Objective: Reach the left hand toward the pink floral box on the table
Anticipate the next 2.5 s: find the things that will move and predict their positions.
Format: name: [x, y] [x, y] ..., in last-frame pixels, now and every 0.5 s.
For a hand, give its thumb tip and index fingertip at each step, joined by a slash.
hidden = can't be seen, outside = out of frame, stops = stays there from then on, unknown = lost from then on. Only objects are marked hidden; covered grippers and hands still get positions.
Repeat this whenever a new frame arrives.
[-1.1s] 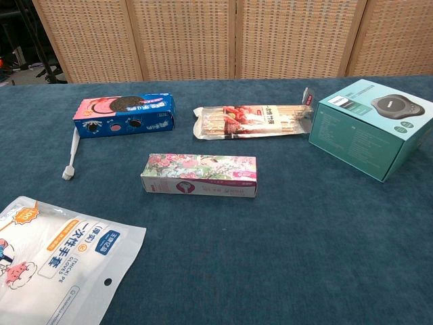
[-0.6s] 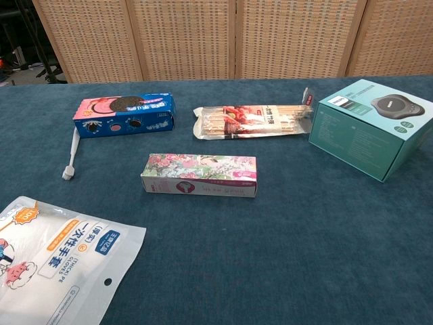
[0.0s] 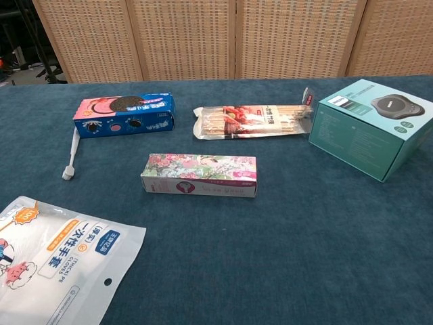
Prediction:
five-fingered robot hand: outside outside [19, 147]/[60, 95] [71, 158]/[142, 109] [97, 175]/[164, 130] [98, 189]/[161, 149]

